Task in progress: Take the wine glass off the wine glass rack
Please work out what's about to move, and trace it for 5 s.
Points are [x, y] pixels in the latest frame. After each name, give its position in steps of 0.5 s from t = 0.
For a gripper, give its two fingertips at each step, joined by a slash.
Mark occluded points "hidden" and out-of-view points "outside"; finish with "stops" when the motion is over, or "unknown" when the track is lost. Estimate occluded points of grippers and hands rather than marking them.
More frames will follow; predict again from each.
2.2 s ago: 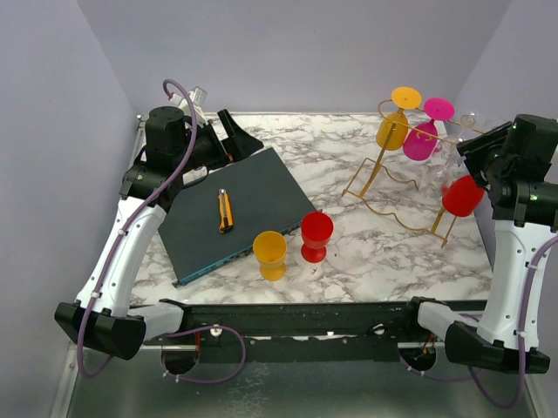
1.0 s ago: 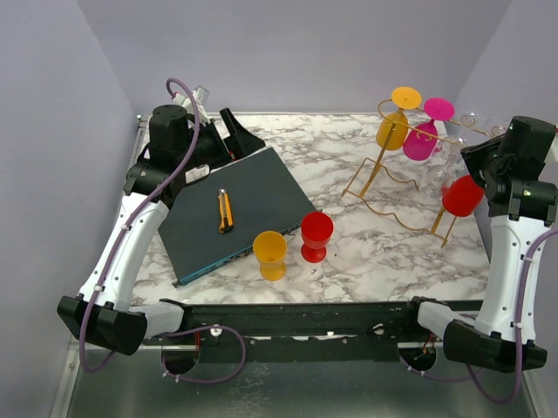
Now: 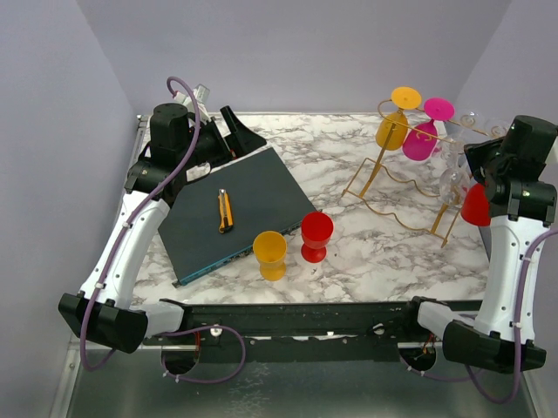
clear wine glass: [454, 176] [447, 180] [444, 183] [444, 184] [444, 186] [444, 188] [433, 188] [415, 184] [408, 175] [402, 169] [384, 164]
red wine glass: [482, 192] [475, 189] [472, 192] [471, 192] [471, 188] [472, 184] [468, 185] stops
robot's left gripper: [243, 150]/[265, 140] [244, 150]/[265, 140] [246, 150]/[267, 139] [262, 149]/[282, 138] [301, 152]/[322, 143] [329, 159]/[350, 153] [355, 161]/[375, 171] [373, 160]/[389, 178] [384, 165]/[398, 184] [389, 155]/[404, 174] [389, 153]/[404, 171]
robot's right gripper: [471, 148]/[471, 149] [466, 157]/[466, 157] [465, 161]/[465, 161] [465, 161]/[465, 161] [467, 162]/[467, 162] [468, 165]/[468, 165] [453, 163]/[453, 163] [436, 159]/[436, 159] [428, 151]/[428, 151] [424, 144]/[424, 144] [404, 145]/[404, 145]

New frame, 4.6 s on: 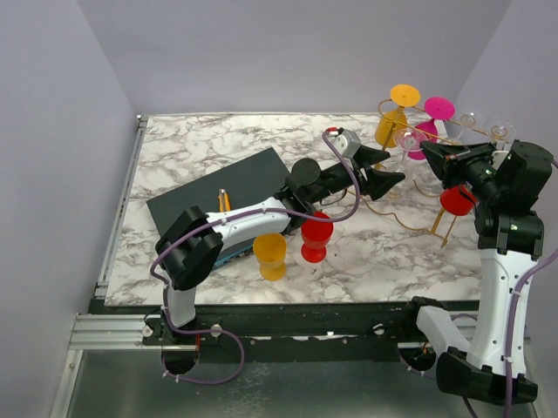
clear wine glass: [401, 168] [381, 163] [371, 162] [356, 167] [340, 164] [261, 140] [236, 154] [233, 147] [238, 133] [263, 100] [296, 102]
robot's left gripper: [390, 155]/[404, 174] [389, 153]/[404, 171] [381, 156]/[390, 165] [373, 152]/[375, 153] [351, 134]/[353, 134] [256, 111]/[256, 110] [236, 135]/[236, 133] [234, 128]/[233, 126] [242, 131]/[238, 122] [254, 149]/[249, 120] [247, 149]/[254, 125]
robot's right gripper: [423, 144]/[423, 144] [400, 145]/[400, 145] [387, 143]/[387, 143] [372, 143]/[372, 143] [369, 113]/[374, 130] [310, 135]/[332, 141] [258, 160]/[280, 152] [256, 150]/[264, 147] [263, 135]/[263, 135] [292, 91]/[292, 91] [310, 108]/[311, 108]

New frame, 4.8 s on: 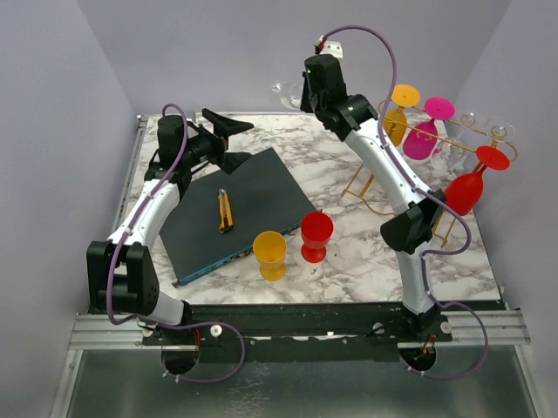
clear wine glass: [292, 95] [303, 116] [309, 133] [309, 149] [309, 162] [311, 167] [313, 162] stops
robot's left gripper: [251, 153]/[253, 126] [247, 153]/[260, 132] [246, 156]/[261, 136] [246, 156]/[261, 137] [246, 156]/[261, 137] [246, 156]/[261, 137] [246, 156]/[261, 137] [246, 156]/[261, 136] [251, 153]/[266, 134] [256, 153]/[272, 135] [267, 154]/[284, 137]
robot's right gripper: [307, 97]/[307, 97] [316, 120]/[316, 120] [321, 136]/[322, 136] [324, 147]/[324, 147] [324, 155]/[324, 155] [324, 159]/[325, 158] [318, 154]/[327, 153] [314, 150]/[327, 148] [316, 138]/[330, 138] [317, 121]/[333, 123] [346, 117]/[366, 122]

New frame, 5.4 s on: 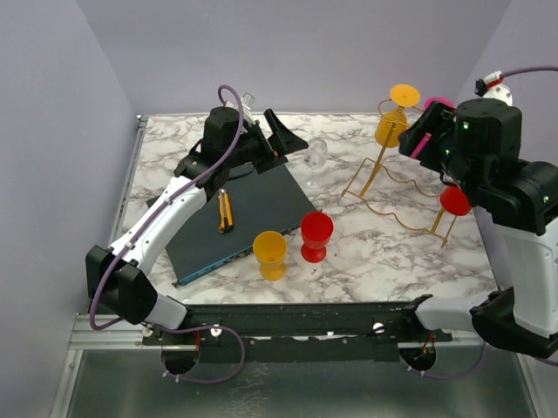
robot's left gripper: [287, 158]/[306, 144] [293, 160]/[313, 147] [293, 159]/[312, 146] [293, 158]/[312, 146] [296, 157]/[314, 146] [297, 157]/[315, 146] [298, 153]/[316, 142] [298, 153]/[316, 143] [298, 153]/[317, 143] [299, 156]/[317, 146] [300, 158]/[318, 147]
robot's right gripper: [403, 134]/[431, 147] [424, 132]/[456, 147] [459, 125]/[489, 147] [468, 143]/[495, 170] [458, 155]/[483, 182] [457, 119]/[484, 146] [471, 99]/[496, 128] [509, 99]/[532, 131] [514, 128]/[531, 161] [483, 166]/[493, 195] [491, 158]/[494, 184]

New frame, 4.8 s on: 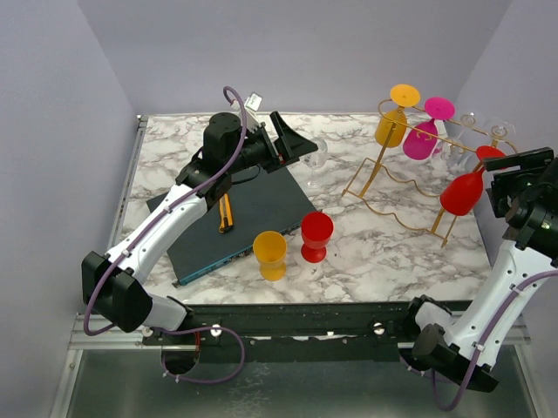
red wine glass: [470, 184] [470, 184] [470, 184] [472, 184] [478, 184] [481, 185] [484, 184] [478, 184] [478, 190] [475, 190] [454, 186]
robot's left gripper: [300, 158]/[317, 147] [300, 160]/[318, 150] [300, 161]/[318, 151] [300, 161]/[318, 151] [301, 162]/[318, 152] [301, 162]/[318, 152] [301, 163]/[318, 153] [301, 163]/[318, 153] [301, 163]/[318, 153] [301, 164]/[318, 154] [303, 170]/[319, 159]
robot's right gripper: [487, 160]/[492, 188] [493, 158]/[492, 179] [494, 158]/[491, 174] [491, 165]/[488, 174] [492, 167]/[492, 167] [495, 165]/[495, 165] [494, 168]/[494, 168] [487, 168]/[487, 168] [488, 174]/[488, 174] [486, 174]/[486, 174] [459, 174]/[459, 174]

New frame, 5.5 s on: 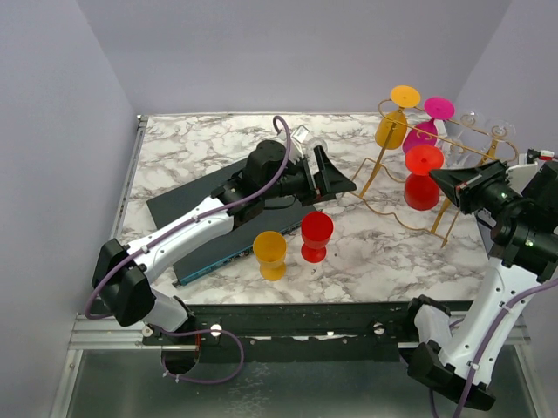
red wine glass: [423, 179] [405, 167] [379, 159] [341, 161] [339, 158] [336, 157] [334, 157] [333, 159] [327, 153] [318, 139] [320, 124]
robot's left gripper: [335, 194]/[354, 185] [333, 172]/[351, 159] [328, 155]/[343, 141] [321, 148]/[329, 136] [326, 152]/[329, 145] [330, 151]/[330, 149] [330, 148]/[330, 148] [333, 149]/[333, 149] [316, 135]/[316, 135] [299, 122]/[299, 122] [290, 107]/[290, 107]
robot's right gripper: [433, 172]/[433, 172] [424, 156]/[424, 156] [384, 155]/[384, 155] [353, 155]/[353, 155] [349, 152]/[349, 152] [347, 152]/[347, 152] [347, 151]/[347, 151] [345, 147]/[349, 154] [360, 154]/[371, 160] [352, 159]/[361, 159] [347, 150]/[346, 145]

